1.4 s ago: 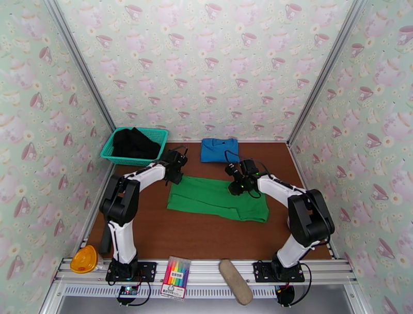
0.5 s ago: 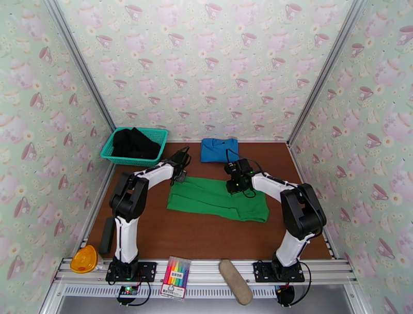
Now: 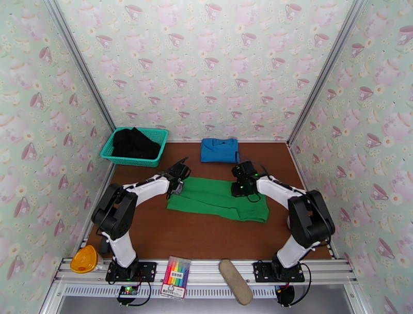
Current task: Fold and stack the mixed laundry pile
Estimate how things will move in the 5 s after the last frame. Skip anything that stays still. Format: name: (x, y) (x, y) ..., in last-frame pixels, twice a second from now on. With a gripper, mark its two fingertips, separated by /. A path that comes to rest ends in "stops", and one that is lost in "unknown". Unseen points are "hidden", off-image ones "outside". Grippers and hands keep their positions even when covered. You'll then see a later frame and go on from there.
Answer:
green shirt: (219, 199) (219, 198) (219, 197) (220, 196) (223, 194) (228, 188) (231, 185) (233, 184) (232, 184) (229, 184) (235, 185)
left gripper: (177, 193)/(181, 189) (175, 199)/(177, 195) (172, 206)/(174, 201) (170, 204)/(171, 200) (170, 192)/(170, 187) (177, 186)/(177, 181) (181, 186)/(184, 178) (183, 185)/(187, 178) (184, 183)/(186, 179) (185, 180)/(187, 177) (212, 173)/(214, 170)
right gripper: (233, 193)/(232, 189) (237, 190)/(237, 185) (241, 186)/(241, 182) (243, 186)/(242, 181) (240, 191)/(240, 186) (244, 182)/(243, 177) (215, 200)/(211, 193) (192, 215)/(186, 207) (191, 213)/(187, 209) (190, 213)/(187, 210) (218, 213)/(215, 210)

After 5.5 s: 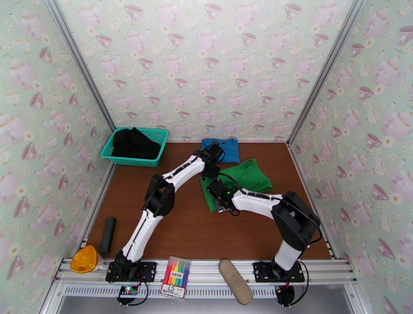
green shirt: (235, 185) (235, 185) (235, 185) (235, 185) (234, 187) (233, 189) (232, 192) (229, 195) (216, 196) stops
left gripper: (215, 176)/(217, 173) (217, 176)/(221, 171) (213, 178)/(216, 174) (209, 180)/(211, 177) (207, 184)/(208, 181) (205, 189)/(207, 185) (204, 193)/(205, 189) (205, 184)/(206, 181) (199, 179)/(201, 176) (202, 218)/(197, 194) (201, 239)/(204, 213)
right gripper: (221, 210)/(218, 207) (223, 209)/(219, 204) (223, 207)/(221, 202) (223, 204)/(222, 199) (228, 195)/(228, 191) (235, 184)/(234, 180) (241, 176)/(240, 172) (243, 191)/(243, 187) (234, 200)/(234, 196) (237, 195)/(230, 175) (243, 200)/(249, 180)

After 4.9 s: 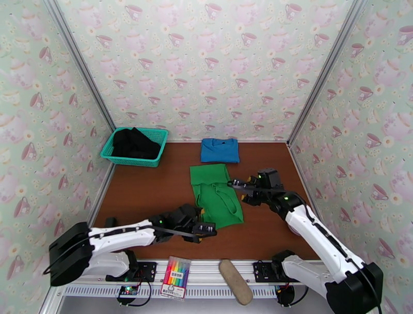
green shirt: (216, 196) (216, 196) (212, 197) (208, 199) (207, 199) (206, 197) (206, 192) (205, 185) stops
left gripper: (199, 240)/(203, 211) (207, 234)/(212, 218) (200, 229)/(201, 225) (194, 230)/(195, 227) (191, 230)/(192, 227) (189, 225)/(190, 222) (190, 208)/(191, 205) (193, 181)/(194, 179) (195, 172)/(196, 169) (195, 172)/(197, 166) (192, 171)/(196, 163)
right gripper: (243, 198)/(249, 179) (246, 207)/(247, 186) (236, 227)/(229, 205) (228, 229)/(221, 213) (225, 230)/(221, 219) (223, 224)/(222, 220) (222, 208)/(221, 205) (219, 186)/(218, 183) (216, 175)/(215, 172) (218, 174)/(216, 167) (220, 180)/(219, 169)

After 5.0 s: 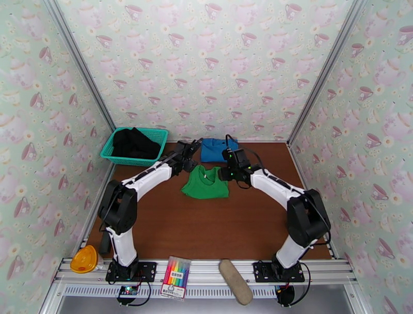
green shirt: (206, 183) (206, 183) (206, 182) (208, 179) (212, 174) (217, 150) stops
left gripper: (192, 171)/(196, 163) (190, 184)/(195, 174) (193, 183)/(196, 177) (195, 178)/(196, 175) (196, 173)/(197, 170) (203, 150)/(204, 146) (203, 148)/(205, 143) (201, 142)/(206, 134) (161, 127)/(161, 116) (144, 146)/(143, 136) (146, 152)/(146, 143)
right gripper: (220, 180)/(219, 169) (219, 187)/(218, 177) (217, 183)/(217, 177) (220, 178)/(220, 174) (226, 173)/(226, 169) (231, 151)/(231, 147) (233, 146)/(233, 142) (238, 139)/(239, 132) (244, 150)/(246, 144) (232, 174)/(232, 169) (223, 187)/(223, 183)

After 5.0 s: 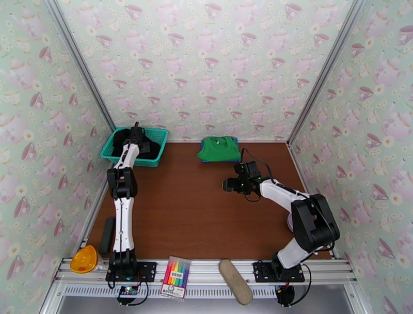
black garment: (135, 145) (135, 145) (136, 145) (140, 140) (142, 124) (168, 146) (170, 162) (171, 173) (170, 170) (173, 178) (183, 193)
left gripper: (146, 152)/(146, 143) (143, 151)/(143, 143) (129, 143)/(130, 139) (136, 129)/(136, 125) (139, 107)/(137, 103) (161, 128)/(159, 125) (174, 143)/(172, 140) (173, 142)/(171, 139) (174, 145)/(172, 142) (175, 150)/(173, 146) (177, 161)/(175, 157)
right gripper: (223, 187)/(223, 183) (223, 185)/(223, 180) (225, 185)/(225, 180) (228, 184)/(228, 179) (230, 187)/(230, 181) (207, 197)/(219, 180) (181, 214)/(192, 188) (179, 192)/(200, 174) (182, 182)/(203, 165) (189, 172)/(200, 160) (208, 179)/(209, 175)

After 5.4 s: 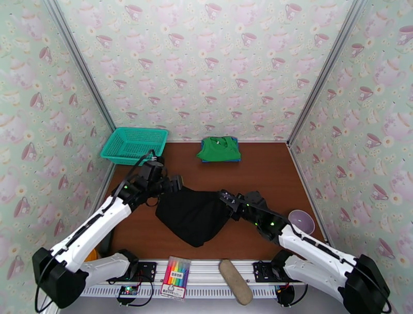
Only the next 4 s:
black garment: (194, 213) (193, 211) (193, 211) (193, 211) (194, 210) (196, 207) (199, 204) (204, 200) (211, 197)
left gripper: (182, 184)/(181, 179) (212, 239)/(193, 212) (206, 227)/(193, 207) (199, 211)/(191, 201) (193, 198)/(190, 194) (196, 194)/(194, 191) (199, 191)/(197, 188) (198, 192)/(196, 189) (194, 196)/(191, 193)
right gripper: (221, 201)/(223, 197) (223, 196)/(223, 192) (221, 202)/(225, 191) (219, 208)/(228, 190) (217, 211)/(228, 188) (212, 200)/(220, 186) (208, 190)/(212, 183) (209, 181)/(211, 178) (213, 173)/(215, 170)

